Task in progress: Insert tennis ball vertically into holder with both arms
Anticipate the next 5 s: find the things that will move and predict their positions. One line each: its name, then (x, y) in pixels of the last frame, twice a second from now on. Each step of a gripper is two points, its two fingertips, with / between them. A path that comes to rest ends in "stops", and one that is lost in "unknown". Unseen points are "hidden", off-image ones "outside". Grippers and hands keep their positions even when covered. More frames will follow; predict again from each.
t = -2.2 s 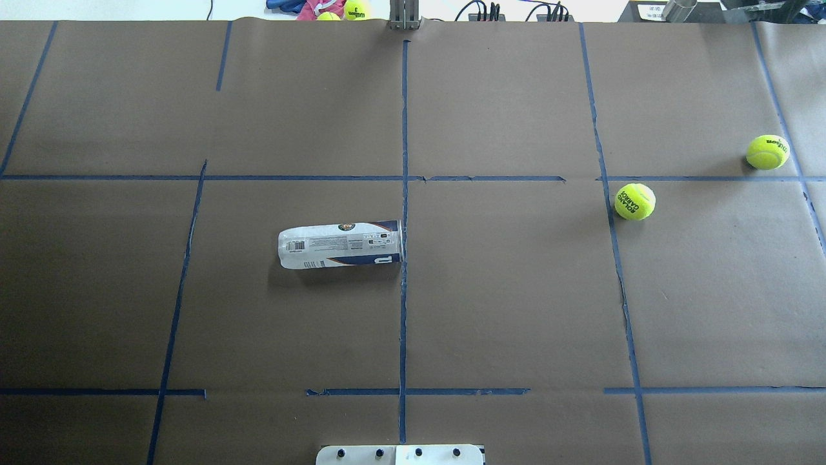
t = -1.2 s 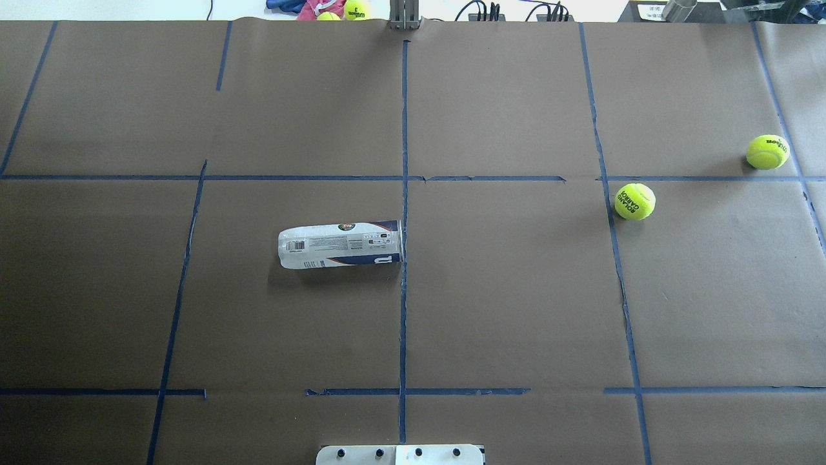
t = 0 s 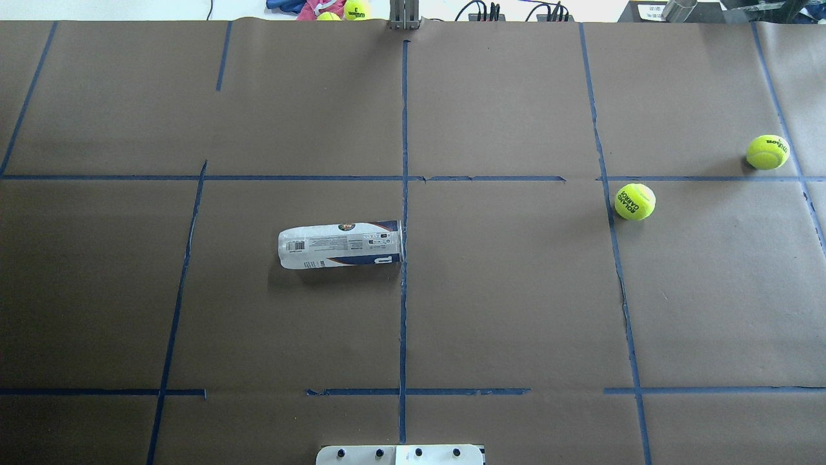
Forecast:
robot's left gripper: outside outside outside outside outside (108, 168)/(130, 203) (236, 183)/(251, 225) (313, 199)/(327, 247) (344, 202)/(351, 252) (369, 204)/(370, 255) (381, 223)/(382, 272)

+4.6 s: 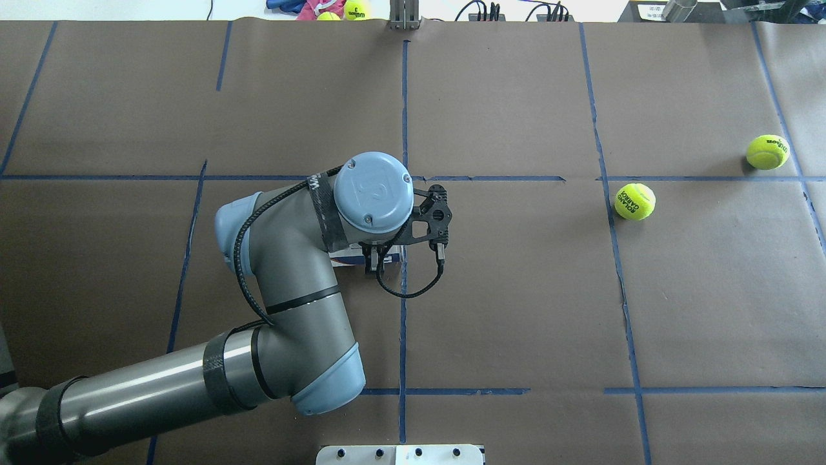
clear tennis ball can: (341, 245) hidden hidden hidden hidden hidden hidden hidden (436, 177) (437, 171) (430, 183)
robot's left gripper: (372, 207)/(372, 258) (382, 223)/(383, 273) (389, 223)/(391, 271) (383, 221)/(385, 269) (379, 220)/(380, 267) (380, 221)/(382, 267) (380, 221)/(381, 263) (394, 208)/(396, 245) (434, 164)/(448, 203) (449, 126)/(475, 163) (431, 145)/(457, 180)
robot's right gripper: outside outside outside outside outside outside outside outside outside outside (780, 194)/outside

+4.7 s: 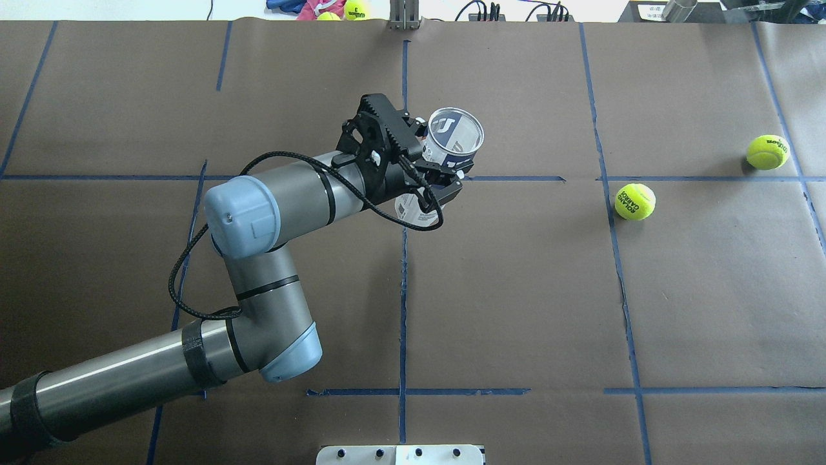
clear tennis ball can: (438, 167) (424, 198) (417, 215) (417, 218) (412, 222) stops
yellow tennis ball: (634, 201) (634, 201) (634, 201) (634, 201) (634, 201) (634, 201) (634, 201) (632, 201) (605, 182) (558, 157) (498, 165)
robot's left gripper: (440, 129)/(468, 166) (423, 160)/(449, 196) (413, 181)/(440, 214) (412, 183)/(440, 216) (406, 187)/(435, 220) (405, 188)/(434, 221) stops
robot's right gripper: outside (738, 186)/(785, 182) (678, 184)/(726, 181) (648, 188)/(696, 180) (626, 197)/(673, 185) (617, 201)/(662, 187) (615, 204)/(658, 189) (609, 210)/(648, 195) (596, 191)/(626, 183) (529, 150)/(564, 156) (442, 144)/(480, 159)

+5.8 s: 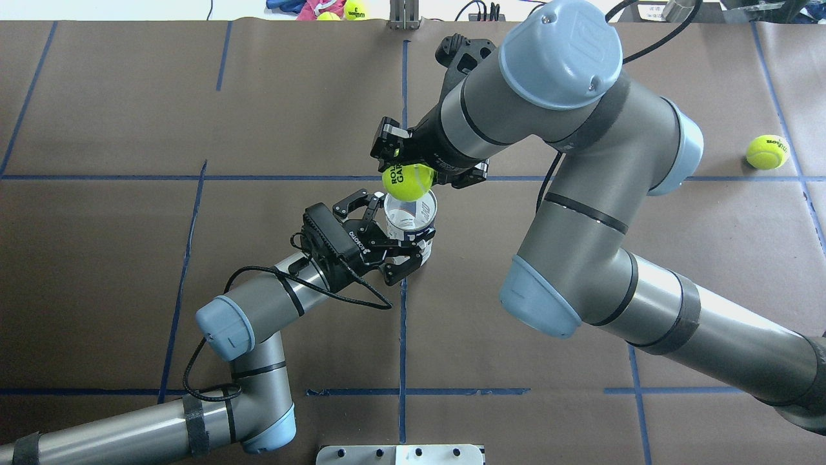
yellow tennis ball: (408, 177) (407, 210) (409, 238) (409, 245) stops
yellow tennis ball: (767, 152) (767, 152) (767, 152) (767, 152) (767, 152) (767, 152) (768, 153) (771, 154) (766, 153) (750, 137) (672, 123)
robot's right gripper: (383, 167)/(423, 181) (379, 177)/(423, 192) (380, 176)/(430, 193) (456, 154)/(503, 169) (611, 138)/(656, 136) (727, 127)/(769, 116) (755, 142)/(794, 130) (751, 156)/(789, 143) (746, 162)/(781, 150) (730, 145)/(759, 135) (656, 119)/(690, 116)

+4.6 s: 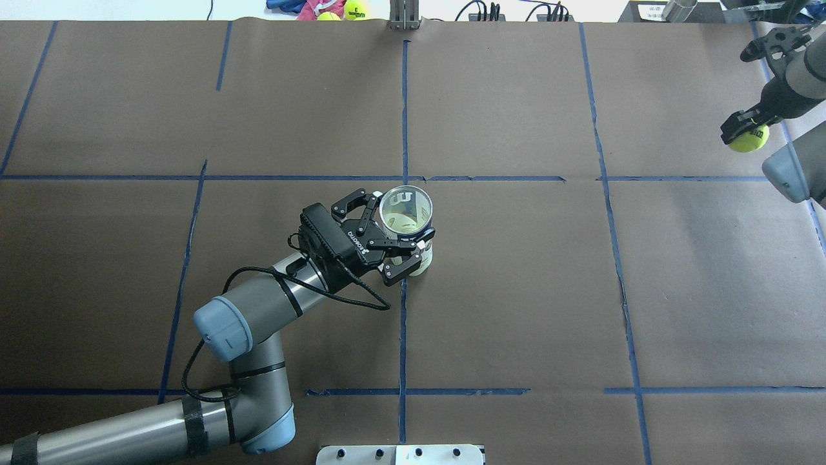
yellow tennis ball: (747, 134) (660, 122) (495, 162) (456, 179) (420, 194) (407, 208) (410, 221) stops
robot's left gripper: (401, 193)/(433, 230) (401, 193)/(433, 230) (401, 193)/(434, 230) (402, 194)/(434, 230) (402, 196)/(434, 233) (402, 196)/(434, 233) (403, 195)/(435, 232) (409, 179)/(445, 221) (375, 130)/(414, 172) (314, 63)/(356, 94) (228, 36)/(267, 57)
robot's right gripper: (723, 139)/(753, 128) (636, 122)/(671, 121) (474, 156)/(514, 167) (390, 184)/(430, 198) (382, 184)/(425, 199) (378, 177)/(436, 197) (409, 165)/(465, 184) (493, 122)/(547, 138) (558, 104)/(611, 116) (587, 94)/(640, 104) (600, 90)/(653, 102)

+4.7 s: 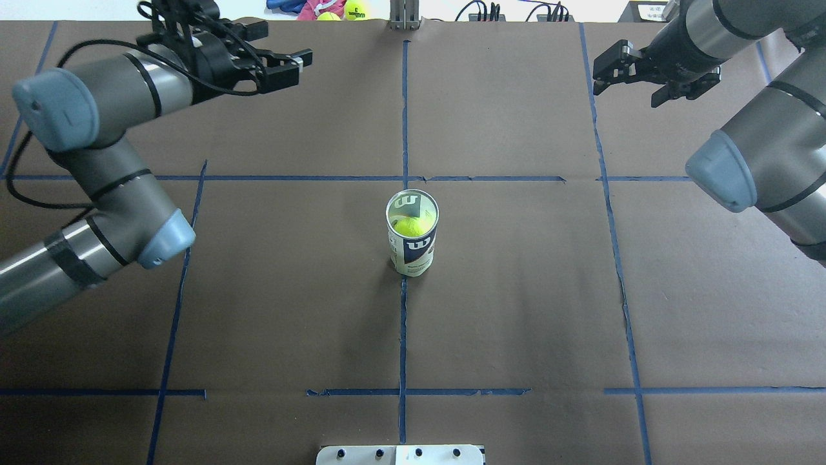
robot's left gripper: (272, 34)/(313, 60) (191, 55)/(231, 73) (98, 73)/(142, 86) outside/(38, 99) outside outside outside outside outside outside outside
robot's right gripper: (595, 91)/(648, 102) (608, 88)/(660, 100) (687, 82)/(733, 88) (799, 80)/outside outside outside outside outside outside outside outside

